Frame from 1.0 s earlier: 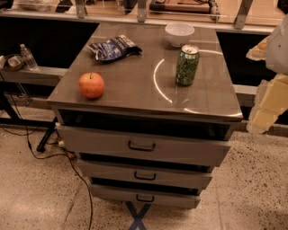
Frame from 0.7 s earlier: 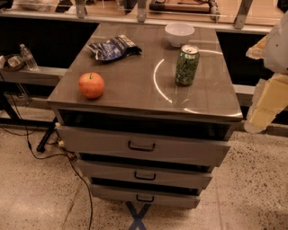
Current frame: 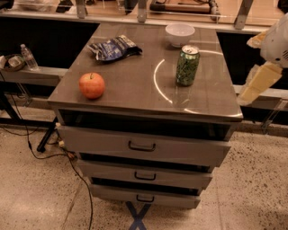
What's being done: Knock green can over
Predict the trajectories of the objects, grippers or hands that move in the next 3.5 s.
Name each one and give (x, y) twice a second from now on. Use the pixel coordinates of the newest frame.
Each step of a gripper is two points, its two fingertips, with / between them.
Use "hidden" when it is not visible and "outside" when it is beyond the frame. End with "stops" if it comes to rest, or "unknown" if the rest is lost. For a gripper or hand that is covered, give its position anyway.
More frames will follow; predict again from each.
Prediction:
green can: (187, 66) (187, 66) (185, 65) (181, 64) (159, 64) (133, 65) (118, 70) (108, 75)
robot gripper: (240, 102)/(248, 43) (216, 95)/(229, 47) (194, 87)/(205, 48) (172, 79)/(178, 47) (154, 68)/(163, 38) (143, 60)/(156, 30) (157, 57)/(172, 25) (171, 56)/(187, 21)

